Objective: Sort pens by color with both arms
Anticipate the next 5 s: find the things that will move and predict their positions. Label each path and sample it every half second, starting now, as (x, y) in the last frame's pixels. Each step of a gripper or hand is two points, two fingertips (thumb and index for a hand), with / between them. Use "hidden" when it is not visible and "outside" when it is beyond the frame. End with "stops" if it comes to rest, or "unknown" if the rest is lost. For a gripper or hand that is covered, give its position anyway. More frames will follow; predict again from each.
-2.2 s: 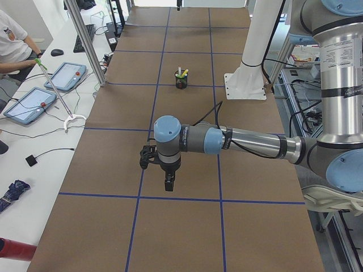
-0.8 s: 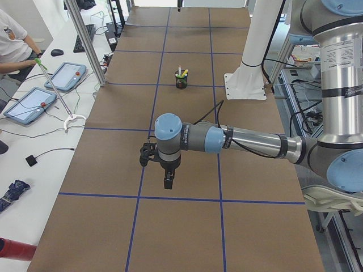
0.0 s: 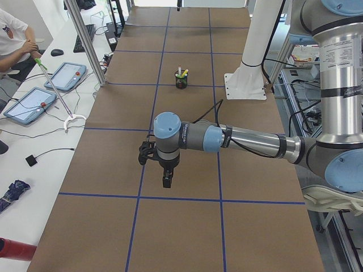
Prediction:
hand on the left: (35, 44)/(39, 49) (35, 50)/(39, 54) (36, 55)/(39, 59) (36, 60)/(39, 62) stops
robot's right gripper: (179, 11)/(180, 7) (176, 16)/(177, 13) (171, 29)/(171, 25) (171, 45)/(171, 39) (178, 60)/(176, 53) (180, 72)/(177, 64) (186, 75)/(182, 68) (189, 79)/(185, 72) stops

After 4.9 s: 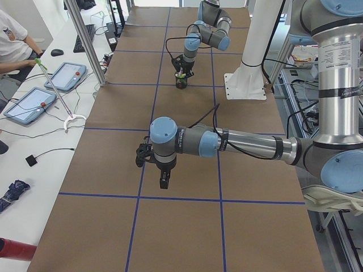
blue marker pen: (181, 79) (183, 74) (183, 69) (177, 59) (157, 59) (142, 61) (142, 63) (143, 64) (145, 66) (146, 67) (147, 70)
robot's left gripper: (166, 186)/(169, 166) (166, 186)/(169, 166) (165, 185)/(169, 166) (165, 184)/(169, 165) (163, 182)/(167, 163) (159, 178)/(164, 159) (156, 177)/(161, 159) stops
robot's right gripper: (187, 78)/(184, 74) (186, 76)/(185, 74) (186, 63)/(185, 61) (182, 53)/(180, 51) (158, 51)/(157, 50) (142, 57)/(142, 55) (143, 59)/(143, 58) (148, 61)/(148, 60) (149, 63)/(149, 62) (151, 66)/(151, 65) (151, 68)/(151, 66)

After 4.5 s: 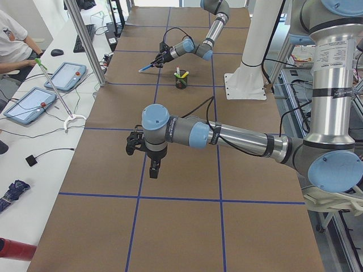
robot's left gripper: (155, 176)/(159, 157) (155, 176)/(159, 157) (151, 168)/(154, 149) (147, 132)/(147, 117) (156, 96)/(152, 84) (165, 77)/(160, 68) (168, 68)/(163, 62) (177, 68)/(172, 65) (179, 71)/(176, 68) stops
robot's right gripper: (151, 66)/(151, 65) (151, 68)/(151, 66) (152, 69)/(152, 61) (154, 54)/(153, 48) (159, 37)/(159, 33) (162, 28)/(163, 25) (165, 25)/(165, 22) stops

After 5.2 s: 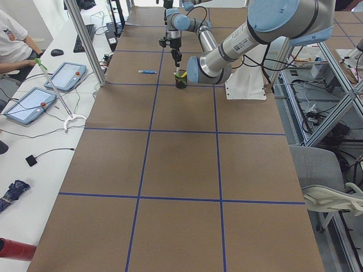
white marker with red cap: (179, 75) (167, 71) (156, 67) (145, 63) (144, 67) (142, 71) (142, 74) (143, 77) (144, 79) hidden hidden
robot's left gripper: (178, 67)/(177, 66) (174, 57)/(173, 56) (164, 50)/(163, 49) (149, 59)/(148, 57) (143, 69)/(143, 67) (146, 71)/(145, 69) (146, 71)/(146, 69) (146, 73)/(146, 68) (147, 70)/(147, 62) (140, 82)/(142, 74) (131, 108)/(135, 99)
robot's right gripper: (166, 25)/(165, 21) (165, 25)/(164, 21) (163, 24)/(162, 20) (160, 25)/(159, 20) (160, 26)/(158, 21) (159, 26)/(158, 21) (159, 26)/(158, 21) (158, 26)/(157, 21) (155, 26)/(155, 21) (153, 40)/(154, 36) (162, 58)/(163, 52)

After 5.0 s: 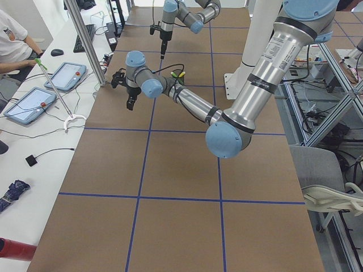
green highlighter: (177, 79) (177, 79) (177, 79) (177, 79) (177, 79) (176, 78) (171, 72) (165, 66) (160, 61) hidden hidden
robot's left gripper: (131, 110)/(135, 100) (135, 123)/(139, 111) (137, 125)/(140, 113) (137, 125)/(140, 113) (137, 125)/(140, 113) (137, 124)/(140, 112) stops
robot's right gripper: (162, 59)/(163, 53) (166, 75)/(165, 68) (170, 74)/(167, 67) (173, 76)/(170, 70) (174, 76)/(172, 73) (174, 76)/(173, 73) (172, 73)/(171, 71) (167, 61)/(167, 60) (156, 56)/(155, 54) (140, 62)/(139, 60) (136, 66)/(136, 64)

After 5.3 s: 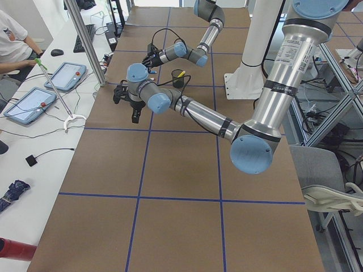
robot's left gripper: (137, 122)/(140, 110) (136, 122)/(140, 109) (136, 122)/(140, 109) (136, 121)/(140, 109) (136, 121)/(140, 109) (136, 120)/(139, 107) (141, 104)/(141, 91) (156, 86)/(155, 74) (174, 75)/(173, 64) (181, 72)/(181, 63) (181, 71)/(180, 65)
robot's right gripper: (137, 70)/(138, 68) (138, 75)/(138, 73) (141, 77)/(140, 75) (144, 77)/(143, 75) (145, 78)/(144, 74) (147, 76)/(145, 68) (146, 56)/(144, 49) (152, 37)/(150, 30) (154, 30)/(155, 24) (156, 30)/(157, 24) (158, 31)/(159, 25)

